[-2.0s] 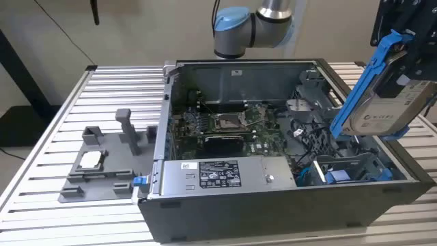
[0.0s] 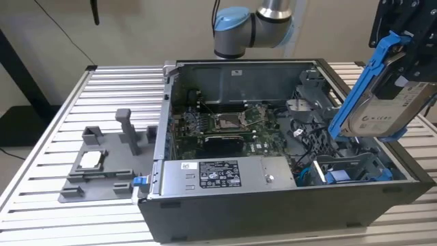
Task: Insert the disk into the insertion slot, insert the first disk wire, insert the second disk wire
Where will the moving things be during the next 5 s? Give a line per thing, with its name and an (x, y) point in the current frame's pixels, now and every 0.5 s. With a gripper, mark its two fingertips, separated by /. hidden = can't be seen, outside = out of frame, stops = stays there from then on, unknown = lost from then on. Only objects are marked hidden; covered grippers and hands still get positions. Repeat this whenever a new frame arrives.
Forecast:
hard disk in blue caddy: (395, 92) (394, 96) (393, 100) (392, 103) (391, 107) (390, 111) (390, 115) (389, 118) (386, 122) (383, 126) (380, 129)
gripper: (372, 87)/(382, 98) (371, 90)/(381, 100) (370, 94)/(380, 105) (369, 99)/(379, 109) (368, 102)/(378, 113) (367, 106)/(378, 117) (367, 110)/(377, 121) (366, 113)/(376, 124) (365, 117)/(375, 128) (362, 121)/(371, 132) (359, 124)/(369, 136)

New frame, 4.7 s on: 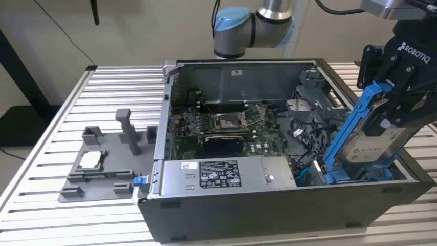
hard disk in blue caddy: (381, 128) (379, 129) (377, 131) (376, 133) (374, 135) (375, 136) (372, 140) (368, 143) (364, 147) (360, 152) (353, 161)
gripper: (361, 123)/(370, 134) (359, 124)/(368, 136) (357, 123)/(366, 134) (355, 125)/(364, 136) (354, 128)/(362, 139) (355, 129)/(363, 141) (352, 133)/(360, 144) (348, 136)/(355, 147) (343, 138)/(351, 149) stops

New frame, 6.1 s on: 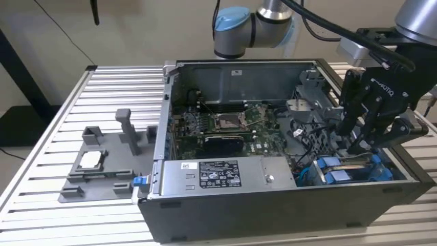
gripper: (341, 134)/(353, 151) (345, 128)/(358, 145) (351, 126)/(364, 143) (359, 124)/(373, 140) (363, 122)/(377, 138) (362, 122)/(377, 138) (360, 122)/(375, 138) (360, 123)/(374, 136) (365, 128)/(369, 132) stops

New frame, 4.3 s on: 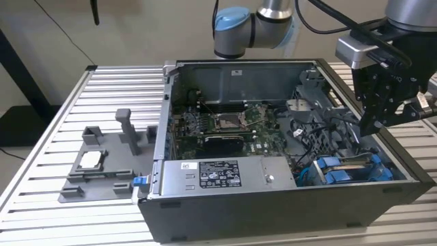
gripper: (365, 128)/(369, 132) (365, 128)/(369, 132) (363, 129)/(367, 132) (362, 130)/(366, 134) (365, 132)/(369, 136) (367, 135)/(371, 139) (365, 137)/(369, 141) (364, 139)/(367, 143) (362, 140)/(365, 145) (360, 142)/(363, 146) (359, 144)/(362, 148)

